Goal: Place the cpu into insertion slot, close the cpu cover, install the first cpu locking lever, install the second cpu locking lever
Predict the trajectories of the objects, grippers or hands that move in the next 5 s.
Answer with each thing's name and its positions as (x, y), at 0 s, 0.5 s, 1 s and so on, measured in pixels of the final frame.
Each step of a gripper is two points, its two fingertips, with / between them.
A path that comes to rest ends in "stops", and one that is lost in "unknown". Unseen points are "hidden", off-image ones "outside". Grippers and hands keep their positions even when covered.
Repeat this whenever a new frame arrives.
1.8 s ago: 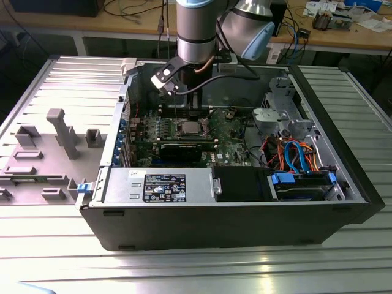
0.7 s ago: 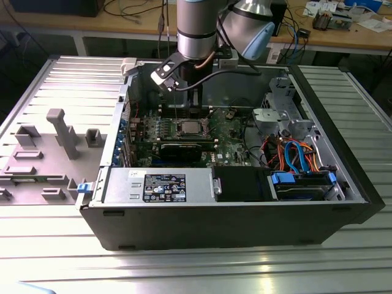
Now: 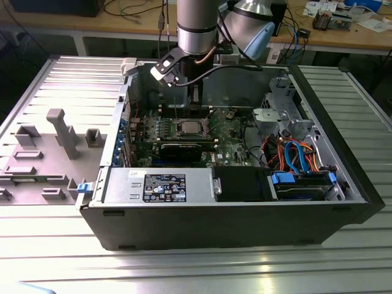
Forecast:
gripper: (193, 118)/(193, 118) (193, 116)/(193, 116) (193, 115)/(193, 115) (194, 115)/(194, 115) (194, 115)/(194, 115) (194, 115)/(194, 114) (194, 113)/(194, 113) (194, 113)/(194, 113) (194, 113)/(194, 113) (197, 113)/(197, 113) (200, 113)/(200, 113)

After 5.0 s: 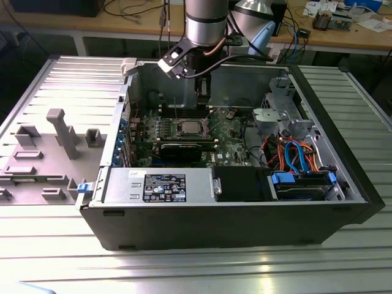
gripper: (200, 113)/(200, 113) (200, 113)/(200, 113) (200, 113)/(200, 113) (201, 113)/(201, 113) (203, 113)/(203, 113) (207, 113)/(207, 113) (209, 113)/(209, 113) (210, 113)/(210, 113) stops

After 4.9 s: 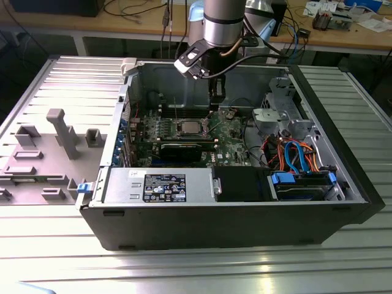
gripper: (212, 113)/(212, 113) (214, 113)/(214, 113) (216, 113)/(215, 113) (217, 113)/(217, 113) (218, 113)/(218, 113) (219, 113)/(219, 113) (219, 113)/(219, 113) (219, 113)/(219, 113) (222, 113)/(222, 113) (226, 114)/(226, 114) (229, 115)/(229, 115)

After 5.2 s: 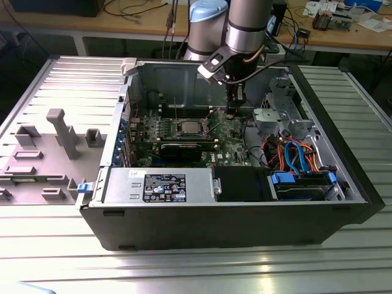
gripper: (229, 116)/(229, 116) (229, 118)/(229, 118) (227, 119)/(227, 119) (227, 119)/(227, 119) (227, 119)/(227, 119) (226, 119)/(226, 119) (224, 119)/(223, 119) (222, 119)/(222, 119) (221, 119)/(221, 119) stops

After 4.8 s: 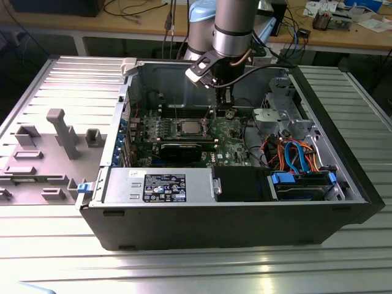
gripper: (219, 119)/(219, 119) (218, 119)/(218, 119) (217, 119)/(217, 119) (217, 119)/(217, 119) (217, 119)/(216, 118) (215, 119)/(215, 118) (214, 119)/(214, 118) (212, 119)/(212, 118) stops

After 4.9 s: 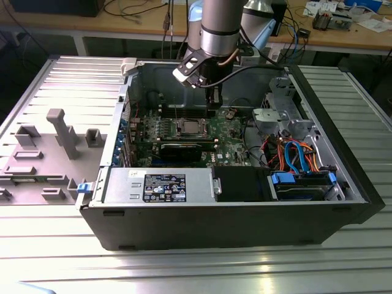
metal cpu locking lever: (204, 111) (203, 111) (203, 111) (202, 111) (200, 112) (199, 113) (197, 114) (195, 115) (194, 117) (193, 119) (192, 120)
gripper: (209, 119)/(209, 119) (208, 119)/(208, 119) (206, 119)/(206, 119) (204, 119)/(204, 119) (203, 119)/(202, 119) (200, 120)/(199, 119) (193, 121)/(193, 121) (187, 123)/(187, 123) (184, 126)/(184, 126) (183, 128)/(183, 128) (183, 130)/(183, 130)

